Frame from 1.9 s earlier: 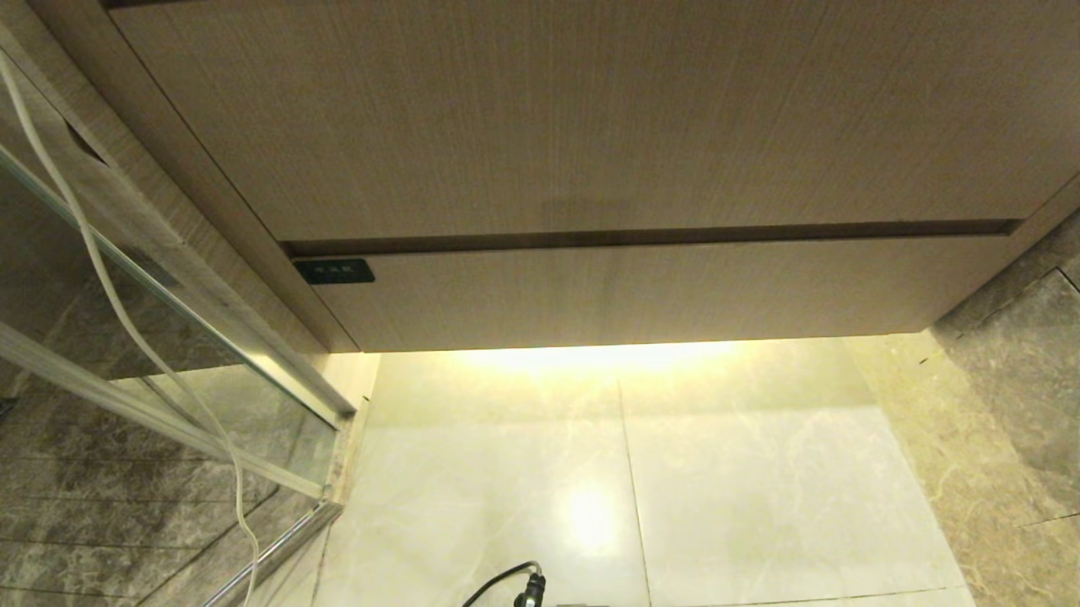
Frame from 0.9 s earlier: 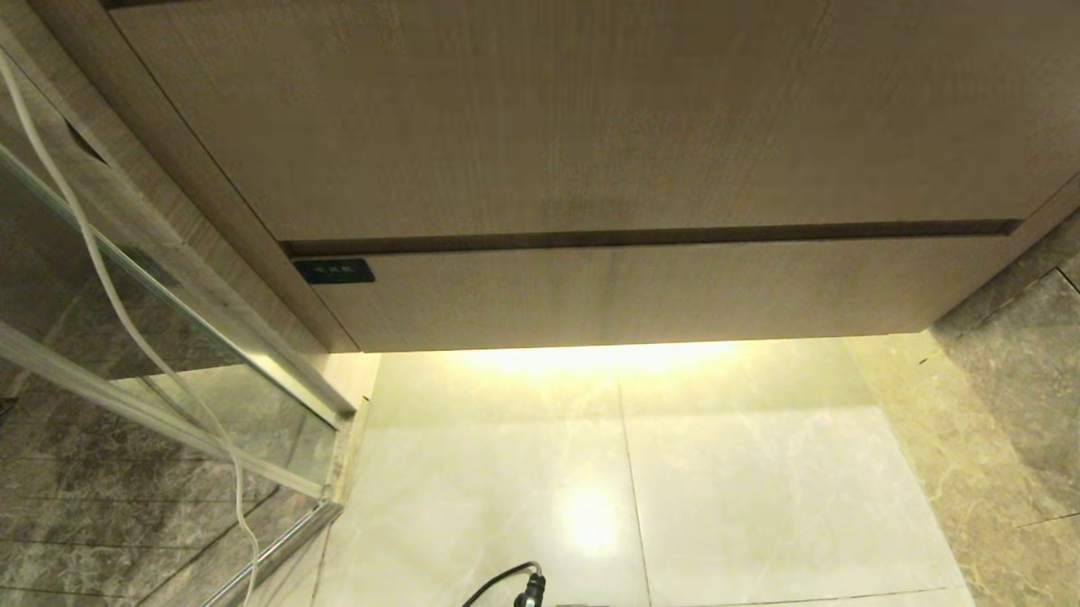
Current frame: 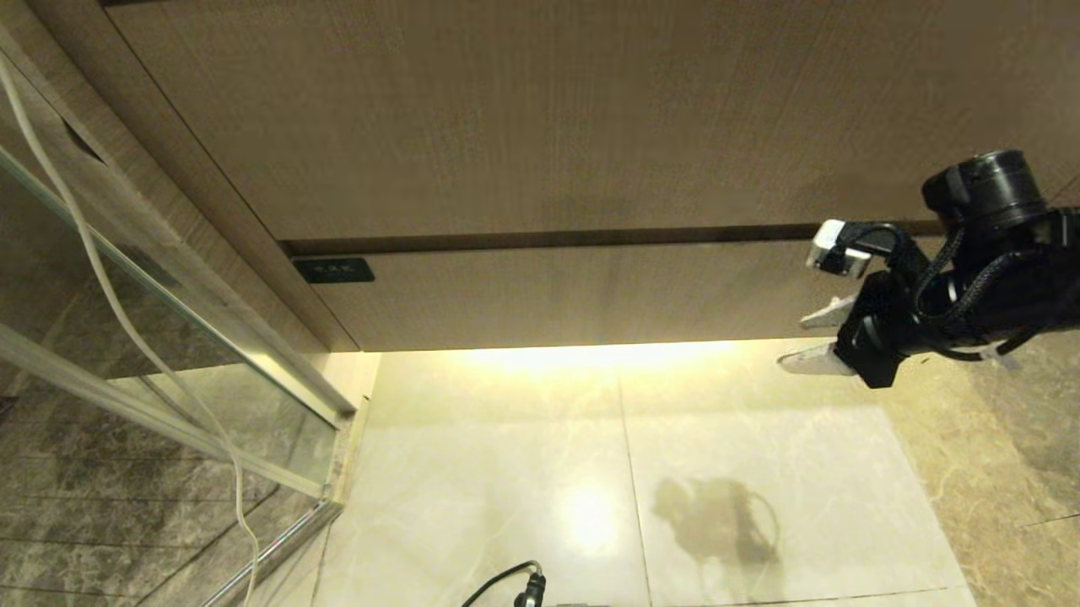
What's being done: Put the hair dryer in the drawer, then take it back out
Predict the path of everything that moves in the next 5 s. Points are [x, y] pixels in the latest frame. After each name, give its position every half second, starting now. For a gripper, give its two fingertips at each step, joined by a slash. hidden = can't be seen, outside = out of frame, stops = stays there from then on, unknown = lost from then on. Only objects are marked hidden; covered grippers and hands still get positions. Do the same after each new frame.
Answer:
wide wooden drawer: [650, 290] [650, 290] [650, 290] [650, 290] [650, 290] [650, 290] [650, 294] [651, 326] [651, 357] [650, 324] [650, 305]
robot's right gripper: [780, 367]/[800, 326] [763, 379]/[762, 308] [757, 327]/[762, 251] [753, 317]/[765, 240] [744, 315]/[757, 241] [736, 304]/[751, 232] [727, 309]/[742, 241] [754, 360]/[765, 291] [791, 409]/[797, 335] [838, 407]/[855, 323] [885, 460]/[926, 375]

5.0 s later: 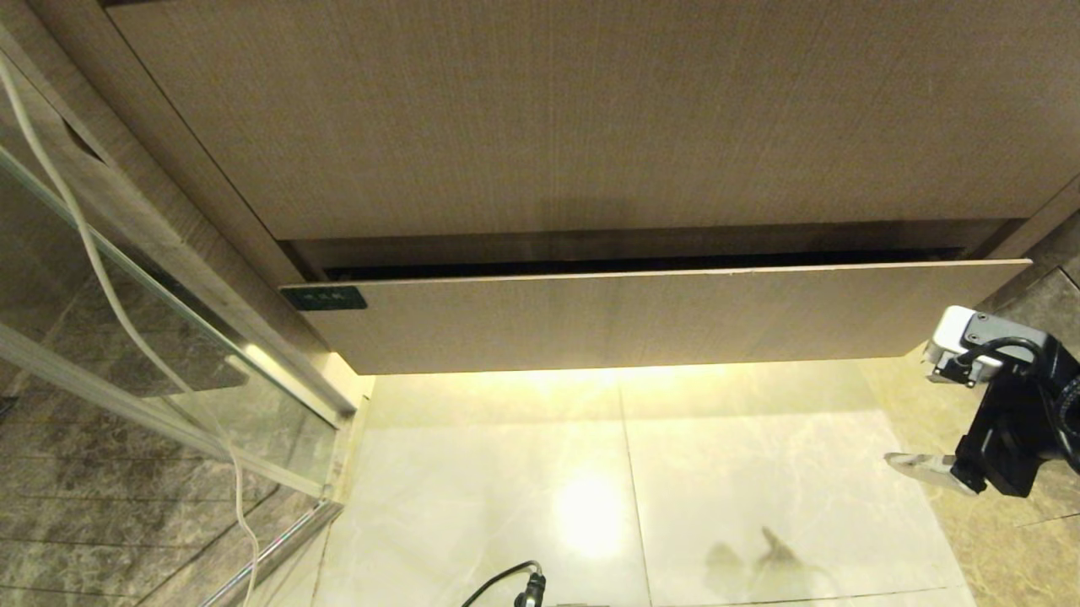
wide wooden drawer: [650, 305] [650, 301] [650, 305] [650, 313] [650, 324] [650, 338] [651, 353] [653, 372] [655, 391] [656, 402] [658, 408]
robot's right gripper: [885, 460]/[926, 375] [878, 446]/[921, 361] [903, 395]/[941, 360] [956, 364]/[958, 363] [975, 392]/[977, 391] [965, 376]/[967, 375] [988, 383]/[991, 382] outside outside outside outside

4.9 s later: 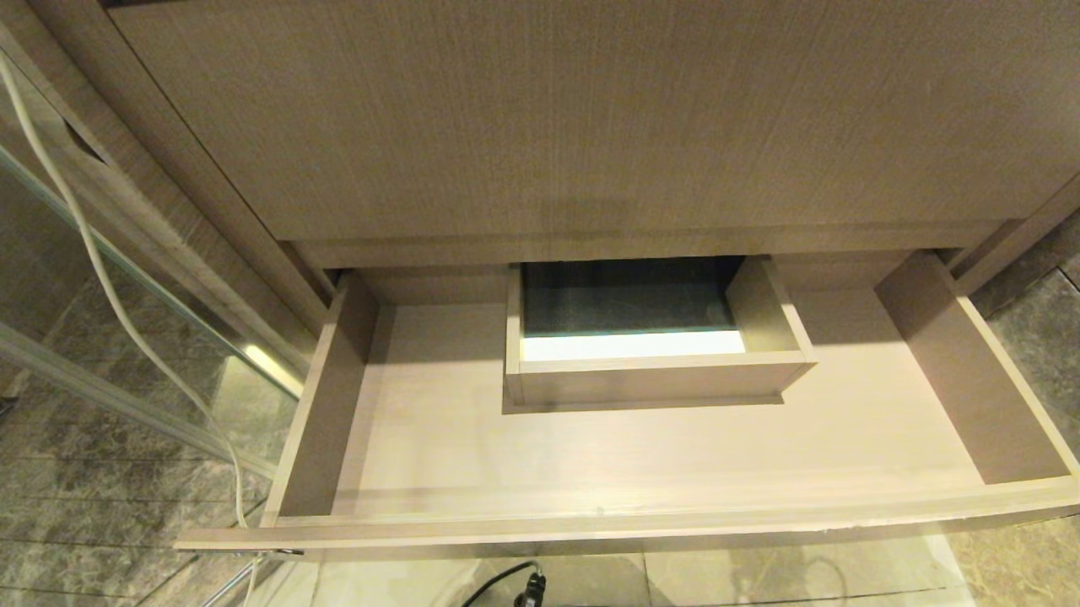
wide wooden drawer: [658, 408] [656, 409] [654, 412] [652, 426] [647, 441] [641, 452] [634, 462] [629, 471] [627, 475] [629, 492] [633, 529]
white hair dryer: hidden hidden hidden hidden [993, 19] [973, 72] [943, 122] [910, 162] [897, 179] [905, 197] [934, 234]

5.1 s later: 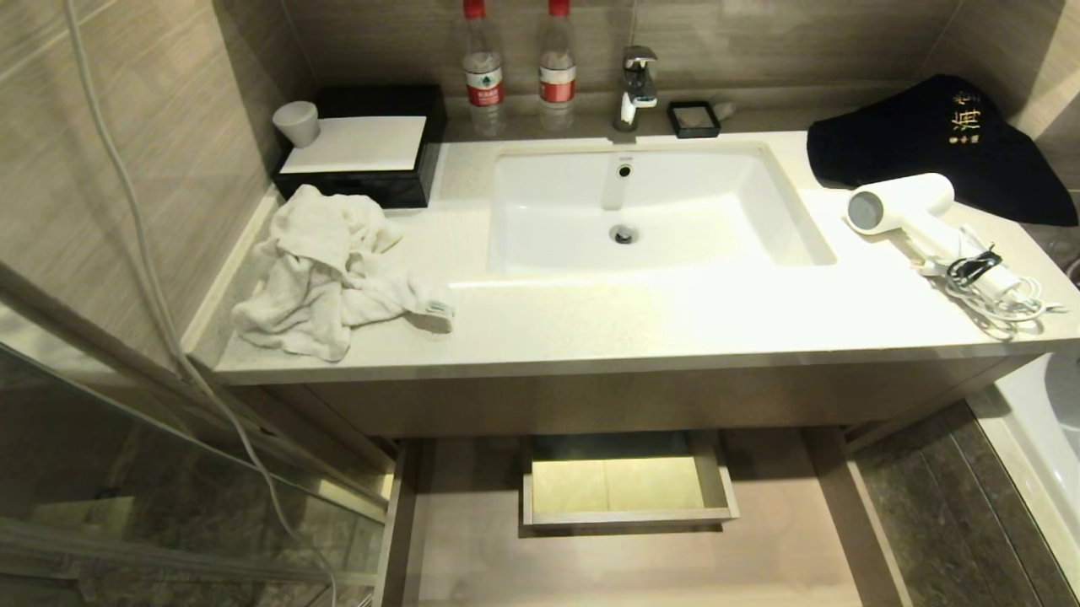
wide wooden drawer: [634, 540] [640, 578] [646, 602] stops
white hair dryer: [942, 244] [976, 286] [1011, 330] [1019, 343] [1028, 355] [1036, 366] stops
robot's right gripper: outside outside outside outside outside outside outside outside [1010, 364]/outside [996, 374]/outside [991, 376]/outside

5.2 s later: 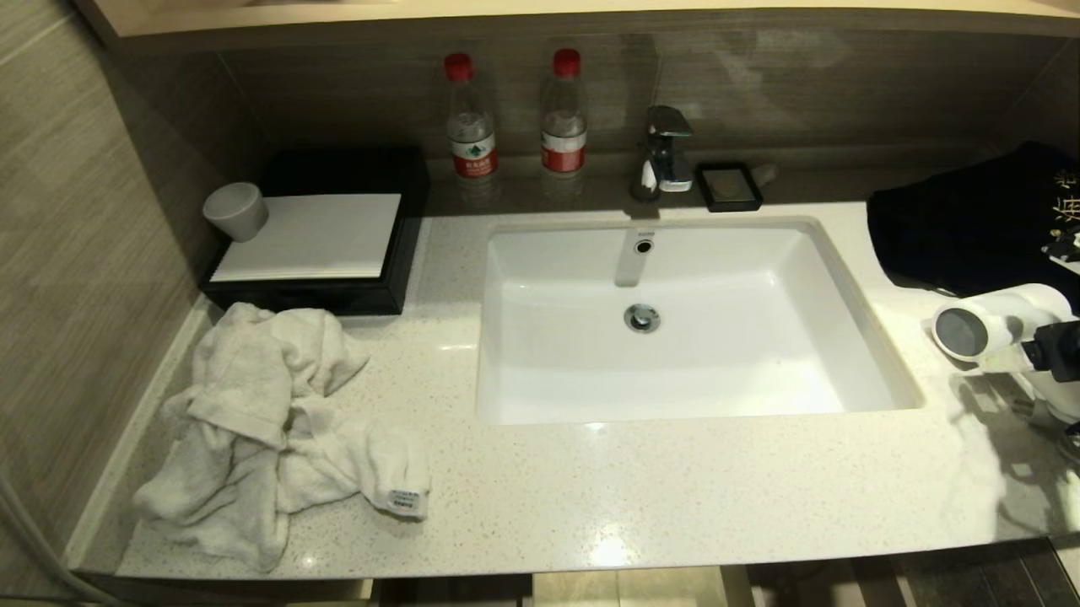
wide wooden drawer: [646, 605] [646, 605] [646, 605] [646, 605] [646, 605] [646, 601] [641, 582] [637, 542] [635, 519] [635, 497] [638, 491]
white hair dryer: [1039, 366] [1039, 366] [1047, 360] [1056, 353] [1072, 349] [1075, 354] [1077, 371] [1077, 387] [1077, 397] [1077, 407] [1076, 425]
robot's right gripper: [984, 366]/[1074, 353] [964, 362]/[1047, 351] [981, 367]/[1019, 360] [1004, 357]/[1032, 351] [1028, 347]/[1060, 338] [1040, 352]/[1074, 342] [1054, 373]/outside [1055, 389]/outside [1053, 400]/outside [1054, 415]/outside [1048, 439]/outside

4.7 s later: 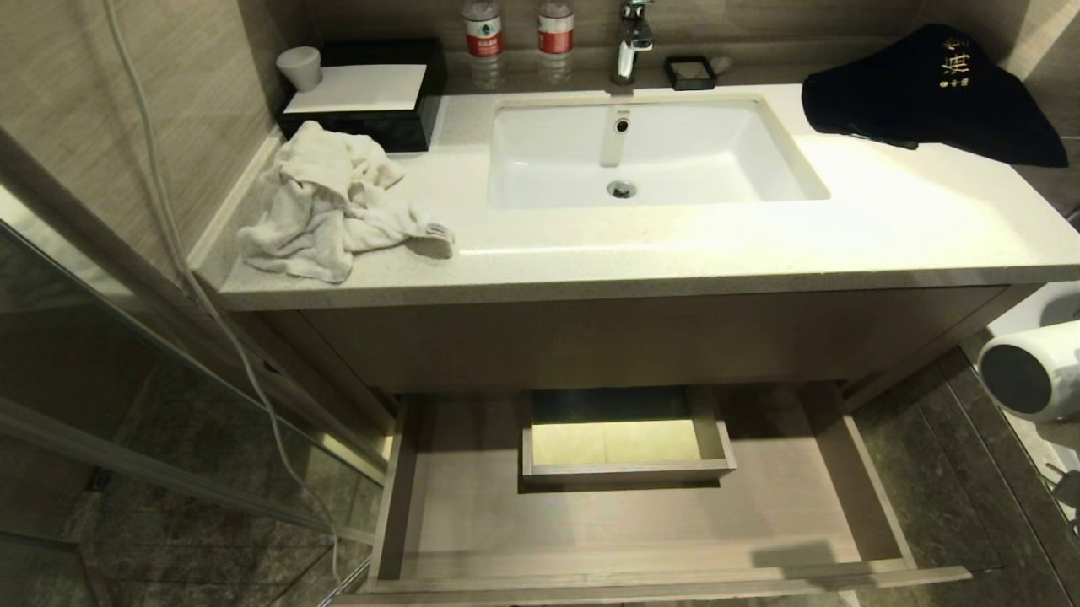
wide wooden drawer: [636, 494] [639, 489] [644, 482] [651, 472] [658, 460] [662, 452] stops
white hair dryer: [1077, 416] [1075, 432] [1073, 440] [1072, 435] [1069, 421] [1056, 384] [1021, 357] [974, 386] [931, 420] [893, 425] [892, 426]
robot's right gripper: [1051, 426]/outside [1047, 450]/outside [1047, 460]/outside [1045, 456]/outside [1038, 434]/[1074, 424] [1019, 390]/[1054, 382] [980, 345]/[1009, 336] [934, 376]/[955, 365] [898, 408]/[916, 398] [853, 416]/[869, 406] [844, 411]/[874, 392]

